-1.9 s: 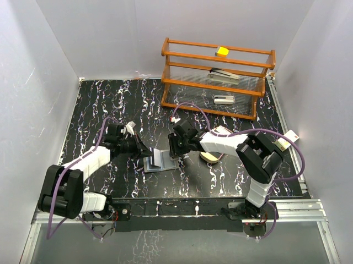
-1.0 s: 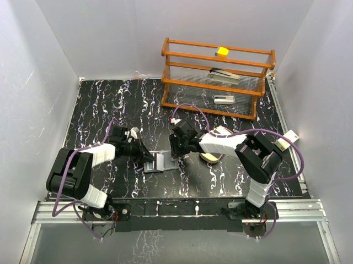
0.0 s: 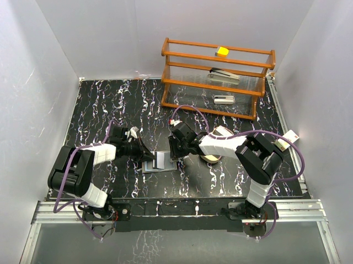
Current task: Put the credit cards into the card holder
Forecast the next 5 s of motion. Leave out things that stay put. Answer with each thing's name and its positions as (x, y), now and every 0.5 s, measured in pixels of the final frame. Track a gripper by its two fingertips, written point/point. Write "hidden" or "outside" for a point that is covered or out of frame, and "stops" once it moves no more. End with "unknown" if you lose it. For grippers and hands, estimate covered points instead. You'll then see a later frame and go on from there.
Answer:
grey card with black stripe: (159, 160) (159, 161) (158, 161) (158, 161) (160, 162) (159, 163) (157, 164) (157, 167) stops
robot's left gripper: (155, 158)/(156, 158) (156, 159)/(156, 158) (153, 158)/(154, 158) (154, 158)/(154, 158) (155, 160)/(157, 158) (153, 160)/(158, 157) (159, 161)/(163, 158) (162, 164)/(167, 160) (152, 156)/(158, 152) (144, 162)/(150, 157) (145, 162)/(151, 156)
robot's right gripper: (171, 156)/(175, 155) (171, 156)/(175, 155) (171, 156)/(175, 156) (171, 157)/(175, 157) (172, 158)/(176, 159) (171, 160)/(175, 161) (171, 161)/(175, 161) (175, 158)/(181, 158) (170, 153)/(176, 153) (157, 159)/(162, 159) (158, 164)/(162, 164)

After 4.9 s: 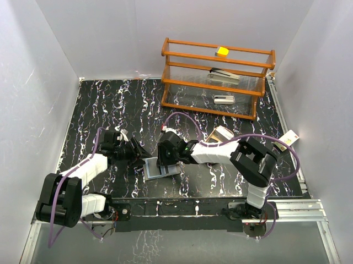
grey card with black stripe: (156, 167) (153, 168) (153, 168) (153, 167) (155, 166) (158, 166) (162, 166) (166, 166) stops
robot's left gripper: (145, 162)/(151, 156) (145, 162)/(151, 156) (146, 163)/(151, 157) (149, 160)/(153, 154) (151, 159)/(155, 153) (155, 158)/(159, 153) (159, 161)/(164, 156) (162, 162)/(166, 156) (161, 160)/(164, 158) (164, 166)/(166, 165) (165, 165)/(166, 164)
robot's right gripper: (157, 163)/(162, 163) (159, 164)/(161, 164) (159, 164)/(161, 164) (158, 164)/(160, 164) (156, 165)/(159, 165) (162, 159)/(167, 158) (173, 148)/(181, 146) (194, 137)/(204, 134) (205, 135)/(215, 132) (205, 135)/(216, 131) (208, 134)/(220, 128)

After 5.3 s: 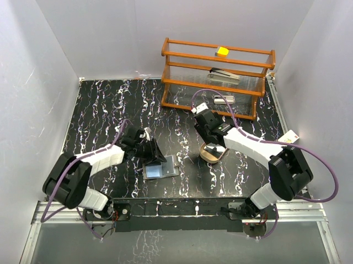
silver credit card: hidden hidden hidden hidden hidden hidden (206, 135) (184, 141) (170, 153) (169, 159) (168, 162)
robot's left gripper: (161, 163)/(166, 161) (150, 158)/(159, 154) (144, 158)/(154, 154) (143, 161)/(152, 157) (141, 166)/(150, 162) (142, 169)/(151, 165) (146, 169)/(153, 166) (148, 168)/(155, 165) (147, 168)/(152, 166) (148, 169)/(149, 169) (148, 170)/(148, 169)
robot's right gripper: (211, 136)/(221, 129) (219, 136)/(229, 129) (222, 136)/(230, 130) (223, 135)/(229, 131) (225, 135)/(228, 132) (221, 136)/(223, 135) (206, 136)/(208, 136) (186, 141)/(187, 141) (172, 151)/(173, 151) (170, 157)/(171, 157) (171, 161)/(172, 161)

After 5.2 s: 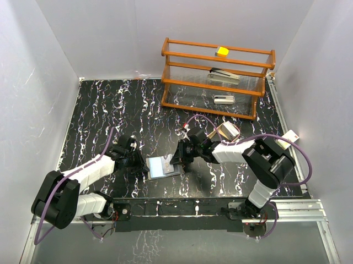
grey card holder: (165, 166) (165, 166) (165, 166) (165, 166) (167, 166) (169, 166) (169, 166) (170, 167) (172, 169) stops
grey card with black stripe: (172, 164) (172, 164) (172, 164) (172, 164) (174, 165) (176, 165) (177, 165) (178, 166) (180, 169) stops
robot's left gripper: (147, 170)/(148, 169) (147, 170)/(148, 169) (148, 170)/(148, 169) (148, 170)/(148, 169) (149, 169)/(150, 169) (152, 169)/(153, 169) (153, 169)/(154, 169) (153, 169)/(154, 168) (156, 171)/(156, 170) (153, 162)/(160, 159) (149, 156)/(164, 153)
robot's right gripper: (170, 162)/(171, 163) (170, 163)/(171, 163) (169, 165)/(170, 165) (168, 163)/(169, 163) (166, 164)/(167, 164) (166, 163)/(171, 163) (165, 165)/(168, 165) (167, 165)/(172, 164) (178, 146)/(185, 143) (206, 131)/(216, 127) (221, 128)/(231, 123)

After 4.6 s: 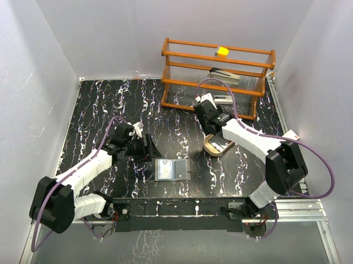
white credit card: hidden hidden hidden hidden hidden hidden hidden hidden (213, 132) (196, 138) (178, 145)
robot's left gripper: (151, 160)/(161, 156) (148, 156)/(163, 154) (146, 157)/(161, 155) (145, 157)/(160, 156) (145, 158)/(160, 157) (145, 158)/(161, 157) (145, 159)/(161, 157) (146, 159)/(161, 158) (152, 158)/(164, 156) (162, 152)/(167, 148) (168, 148)/(170, 144)
robot's right gripper: (211, 129)/(222, 124) (222, 128)/(232, 123) (227, 133)/(236, 127) (229, 132)/(237, 128) (231, 132)/(235, 129) (231, 132)/(233, 130) (231, 131)/(233, 130) (225, 133)/(226, 133) (213, 133)/(215, 133) (195, 144)/(196, 144) (182, 148)/(182, 148)

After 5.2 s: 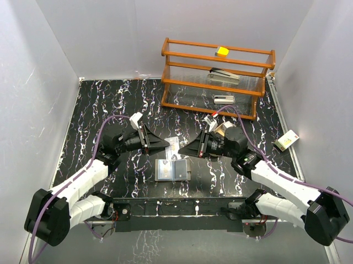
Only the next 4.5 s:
white credit card: (173, 147) (170, 153) (167, 159) (168, 164) (169, 168) stops
robot's left gripper: (169, 147)/(170, 144) (168, 148)/(168, 147) (166, 154)/(166, 154) (167, 159)/(167, 159) (167, 164)/(168, 164) stops
robot's right gripper: (179, 150)/(179, 150) (177, 152)/(179, 153) (183, 154)/(188, 154) (186, 165)/(190, 165) (186, 169)/(189, 169) stops

